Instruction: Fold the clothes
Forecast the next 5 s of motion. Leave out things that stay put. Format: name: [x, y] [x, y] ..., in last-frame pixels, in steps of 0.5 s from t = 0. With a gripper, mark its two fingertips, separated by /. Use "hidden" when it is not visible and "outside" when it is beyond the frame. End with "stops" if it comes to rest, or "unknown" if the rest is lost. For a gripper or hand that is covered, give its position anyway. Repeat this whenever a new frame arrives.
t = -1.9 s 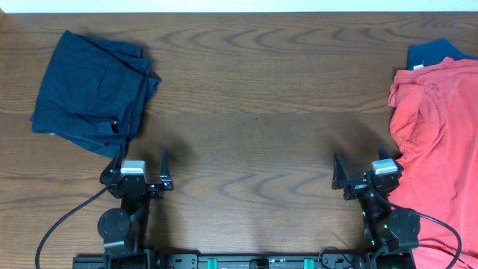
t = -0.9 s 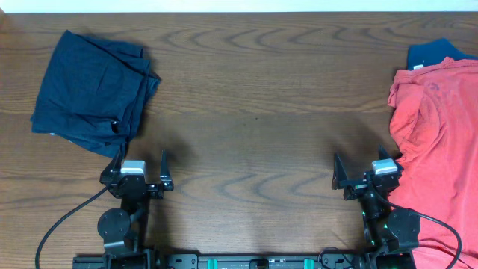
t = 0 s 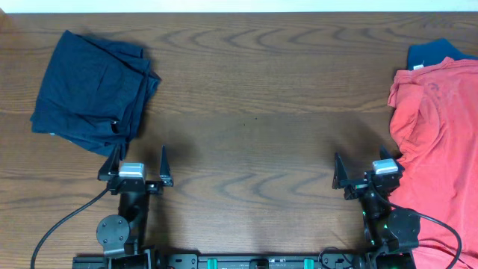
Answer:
red t-shirt: [441, 161] [441, 161] [441, 161] [441, 161] [441, 161] [440, 160] [406, 160] [363, 160] [329, 161] stops
blue shirt: [444, 153] [444, 153] [444, 153] [444, 153] [444, 153] [444, 153] [440, 153] [436, 153] stops
robot's left gripper: [121, 146]/[164, 149] [129, 140]/[169, 144] [132, 115]/[168, 111] [134, 116]/[170, 110] [140, 123]/[173, 115] [141, 124]/[174, 115] [118, 112]/[153, 100] [53, 109]/[97, 90] [115, 111]/[152, 99] [197, 97]/[224, 94] [248, 99]/[272, 105]
robot's right gripper: [337, 154]/[377, 147] [340, 151]/[381, 143] [336, 104]/[376, 102] [374, 79]/[404, 89] [403, 87]/[415, 95] [408, 87]/[408, 87] [408, 25]/[408, 25] [198, 137]/[222, 117] [295, 71]/[330, 66] [336, 77]/[371, 83] [336, 81]/[371, 88]

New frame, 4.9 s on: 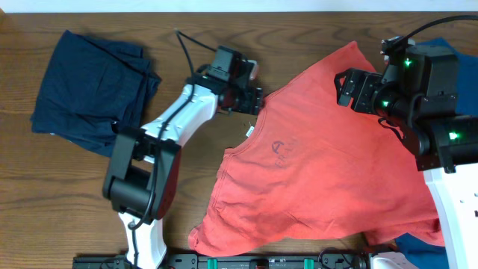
red t-shirt: [329, 161] [329, 161] [329, 161] [312, 155] [273, 141] [273, 141] [273, 141] [276, 141] [278, 141] [278, 140] [276, 136]
blue shirt: [433, 153] [433, 153] [433, 153] [433, 153] [433, 153] [433, 153] [433, 153] [441, 157] [447, 160] stops
robot's left gripper: [246, 99]/[266, 104] [253, 95]/[276, 102] [265, 102]/[278, 106] [231, 83]/[231, 83] [175, 74]/[184, 72] [184, 93]/[199, 90] [215, 114]/[231, 113] [214, 117]/[233, 117] [209, 112]/[238, 113] [202, 113]/[232, 114] [201, 112]/[233, 114]
robot's right gripper: [337, 79]/[372, 85] [334, 85]/[368, 92] [336, 89]/[368, 96] [342, 88]/[376, 96] [362, 86]/[399, 98] [394, 97]/[406, 104] [391, 120]/[391, 120] [453, 115]/[466, 126] [406, 82]/[419, 92] [327, 105]/[327, 105] [312, 73]/[312, 73]

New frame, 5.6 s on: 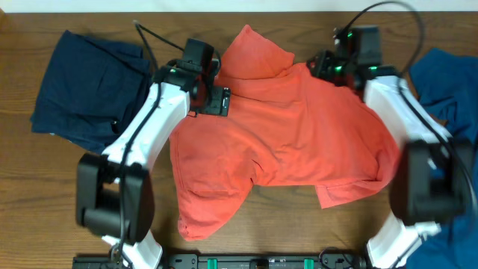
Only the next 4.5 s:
red t-shirt: [275, 130] [271, 130] [251, 131] [242, 131] [252, 122] [259, 117] stops
robot's left gripper: [201, 102]/[225, 106] [197, 124]/[197, 124] [158, 135]/[158, 134] [149, 122]/[151, 121] [152, 115]/[155, 114] [163, 122]/[174, 119] [159, 133]/[171, 131] [153, 143]/[165, 140] [159, 161]/[170, 158] [169, 180]/[180, 177]
robot's right gripper: [311, 62]/[322, 66] [358, 83]/[373, 90] [368, 91]/[386, 99] [374, 93]/[385, 100] [391, 40]/[391, 40] [384, 52]/[400, 66] [342, 111]/[364, 120] [315, 159]/[335, 160] [333, 172]/[333, 172] [330, 143]/[348, 145]

